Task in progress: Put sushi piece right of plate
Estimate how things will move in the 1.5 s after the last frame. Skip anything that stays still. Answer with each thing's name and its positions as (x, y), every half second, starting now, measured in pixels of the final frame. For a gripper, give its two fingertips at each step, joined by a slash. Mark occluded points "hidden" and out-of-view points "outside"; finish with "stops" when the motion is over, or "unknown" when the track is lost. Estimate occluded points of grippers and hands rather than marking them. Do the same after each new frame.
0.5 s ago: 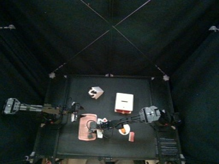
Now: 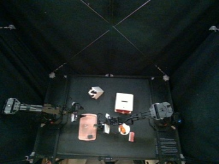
sushi roll with green center: (99, 128) (111, 126) (113, 127) (113, 128)
robot's right gripper: (96, 128)/(97, 124) (108, 124)/(108, 120) (109, 123)/(110, 117) (109, 123)/(110, 117)

